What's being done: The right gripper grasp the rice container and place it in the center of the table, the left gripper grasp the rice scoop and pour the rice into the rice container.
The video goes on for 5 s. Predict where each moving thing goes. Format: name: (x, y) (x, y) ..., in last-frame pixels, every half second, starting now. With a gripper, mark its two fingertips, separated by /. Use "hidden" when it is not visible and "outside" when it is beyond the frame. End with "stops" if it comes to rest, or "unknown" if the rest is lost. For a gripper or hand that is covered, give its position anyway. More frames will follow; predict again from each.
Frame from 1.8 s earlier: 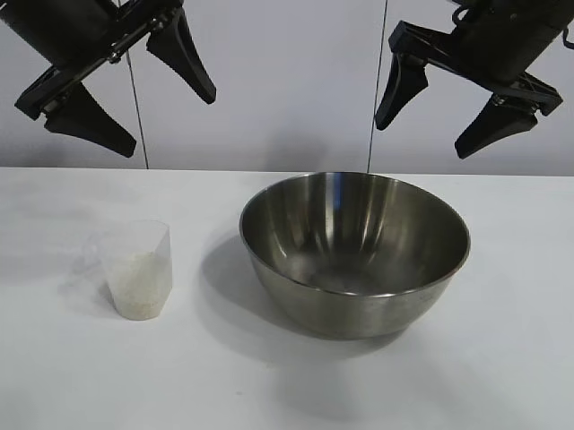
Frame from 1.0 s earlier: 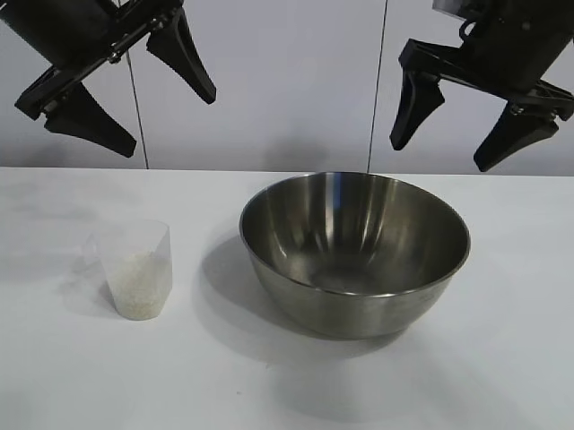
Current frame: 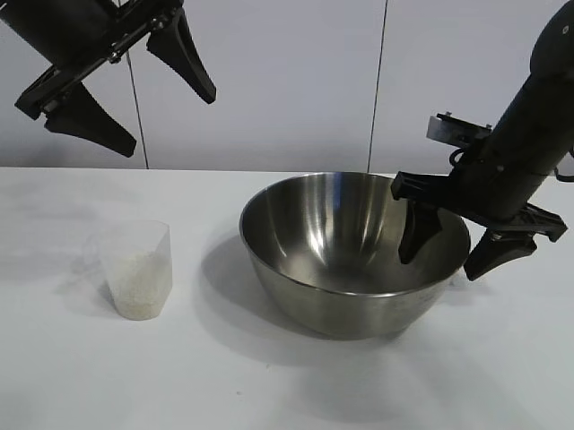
stainless steel bowl: (354, 254) (349, 248) (342, 234) (304, 240) (302, 259) (302, 264) stops
left gripper: (131, 153)/(212, 100) (131, 153)/(212, 100) (131, 153)/(212, 100) (131, 153)/(212, 100) (131, 153)/(212, 100) (131, 153)/(212, 100) (131, 153)/(212, 100) (131, 153)/(212, 100) (133, 151)/(213, 97) (82, 71)/(164, 45) (26, 90)/(70, 55)
right gripper: (404, 262)/(470, 278) (415, 260)/(457, 267) (421, 249)/(442, 249) (385, 250)/(406, 251) (382, 265)/(403, 264) (381, 264)/(403, 263) (365, 252)/(417, 259) (349, 184)/(439, 207) (398, 122)/(491, 156) (410, 107)/(503, 143) (410, 107)/(503, 143)

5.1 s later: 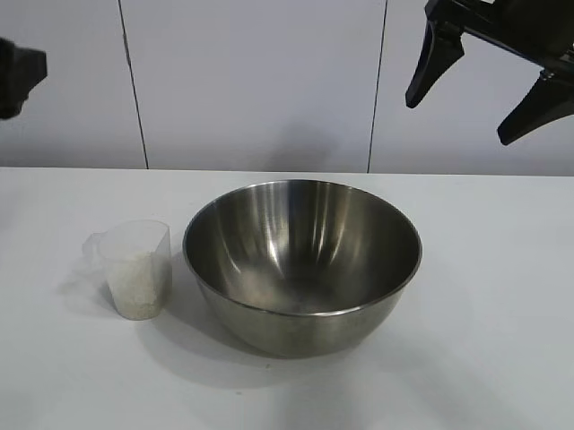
clear plastic rice scoop: (134, 268) (134, 268) (134, 268) (135, 267) (140, 265) (144, 264) (150, 262) (160, 260) (167, 259) (165, 259) (154, 251)
left gripper: (13, 106)/(45, 64) (7, 251)/(33, 215) (30, 325)/(61, 284) (57, 315)/(83, 277) (73, 310)/(96, 273) (89, 304)/(109, 269) (104, 299)/(122, 266) (116, 296)/(135, 264) (124, 294)/(144, 262) (128, 275)/(141, 246) (135, 257)/(133, 230)

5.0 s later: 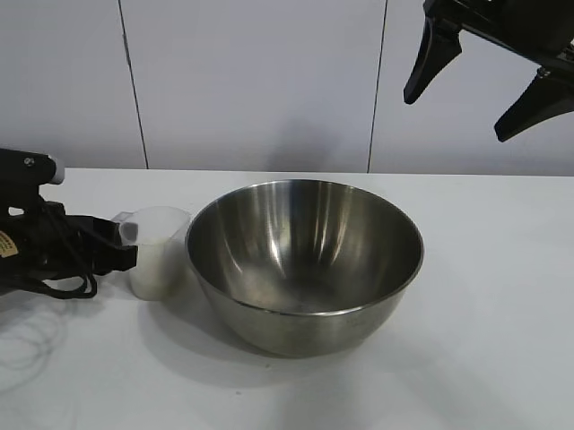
clear plastic rice scoop: (154, 251) (138, 240) (137, 179) (190, 190) (243, 202) (294, 212) (302, 194) (309, 178) (309, 182) (300, 187) (300, 145)
left gripper: (135, 257)/(133, 230) (136, 245)/(120, 216) (131, 193)/(117, 154) (168, 208)/(167, 172) (205, 222)/(217, 190) (242, 235)/(267, 206) (285, 188)/(325, 163) (308, 154)/(351, 122) (315, 163)/(354, 136) (297, 186)/(333, 159) (258, 172)/(269, 137)
right gripper: (408, 102)/(500, 140) (404, 123)/(496, 159) (404, 123)/(496, 159) (404, 123)/(495, 158) (404, 124)/(495, 158) (404, 125)/(494, 158) (404, 125)/(493, 155) (404, 125)/(492, 153) stops

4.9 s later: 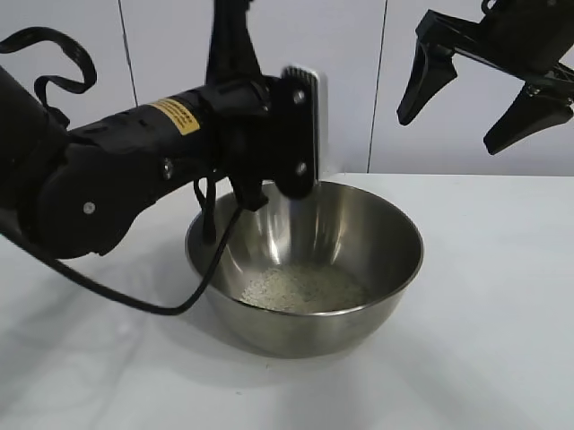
clear plastic rice scoop: (300, 145) hidden (183, 52) (148, 111) (122, 188) (118, 225) (114, 228) (112, 234) (120, 242) (133, 244) (137, 244)
left gripper: (260, 202)/(283, 165) (250, 77)/(226, 50) (207, 40)/(164, 8) (144, 118)/(118, 80) (120, 197)/(99, 163) (121, 231)/(97, 200) (118, 234)/(93, 204) (116, 239)/(91, 210) (114, 250)/(97, 222) (101, 273)/(109, 247) (77, 275)/(102, 247)
right gripper: (402, 124)/(490, 152) (402, 124)/(490, 152) (401, 123)/(488, 152) (399, 119)/(486, 150) (398, 117)/(484, 149) (397, 116)/(483, 149) (397, 116)/(483, 149) stops

